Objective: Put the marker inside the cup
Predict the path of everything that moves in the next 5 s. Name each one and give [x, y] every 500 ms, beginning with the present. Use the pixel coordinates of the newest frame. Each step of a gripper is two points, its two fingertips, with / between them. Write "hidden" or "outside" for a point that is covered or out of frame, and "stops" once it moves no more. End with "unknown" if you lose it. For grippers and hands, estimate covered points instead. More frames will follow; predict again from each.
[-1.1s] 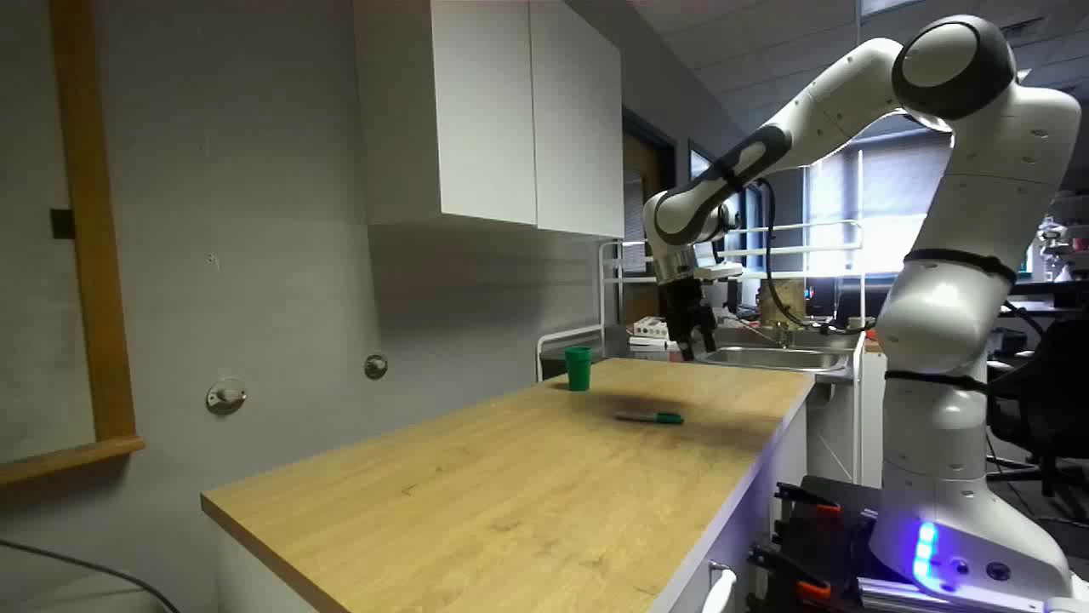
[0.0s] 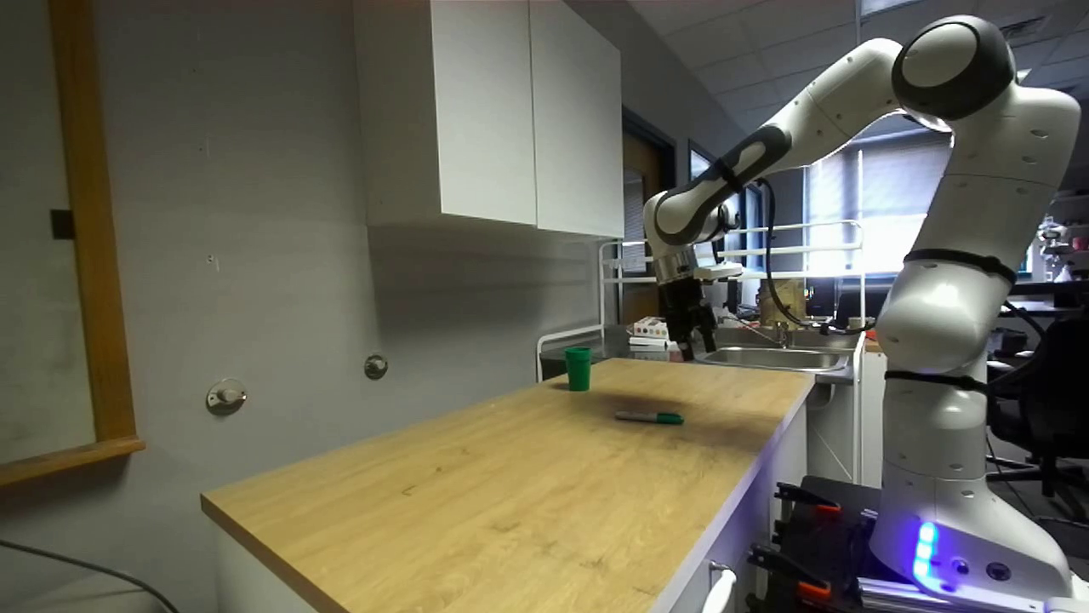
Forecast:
green-capped marker: [650, 417] [650, 417] [650, 417] [650, 417] [650, 417] [651, 411] [647, 384] [629, 324] [607, 312] [587, 303] [589, 305]
gripper: [712, 352]/[691, 360] [691, 353]/[673, 364] [657, 371]/[645, 384] [649, 397]/[641, 411] [645, 412]/[642, 423] [641, 413]/[640, 416] [639, 388]/[637, 392] [622, 323]/[617, 325] [606, 286]/[600, 290] [585, 297]/[580, 301] [591, 302]/[586, 305]

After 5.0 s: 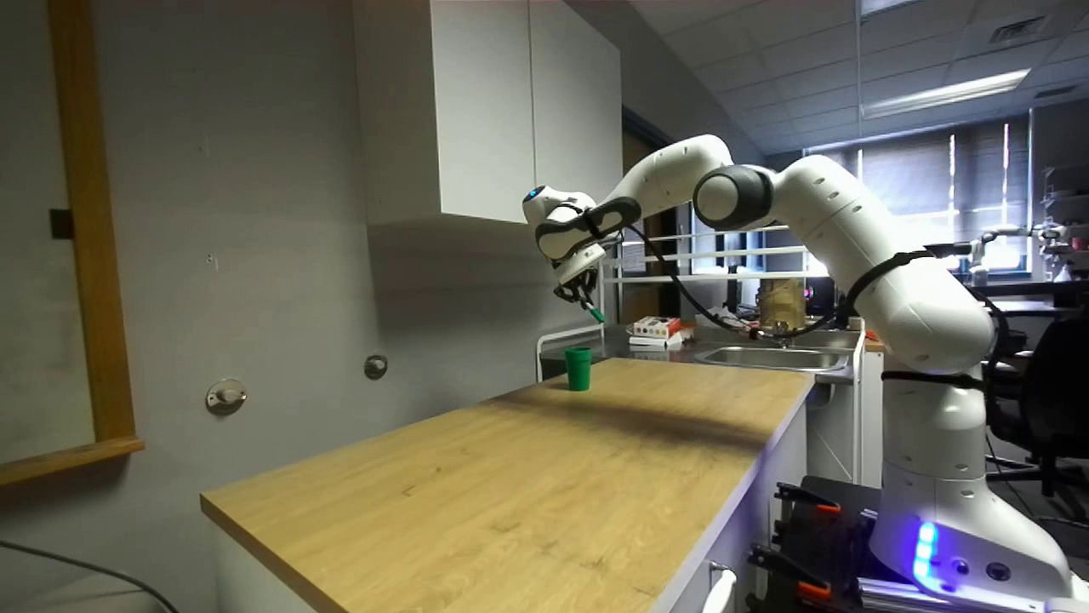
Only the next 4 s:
green-capped marker: [589, 305] [581, 313] [573, 321] [565, 328] [560, 332] [565, 333] hidden hidden hidden
gripper: [591, 302]/[586, 305] [582, 313]/[577, 316] [571, 316]/[566, 318] [568, 323]/[563, 325] [563, 324]/[557, 326] [567, 324]/[561, 326] [572, 325]/[567, 327] [574, 337]/[569, 340] [577, 333]/[561, 340]

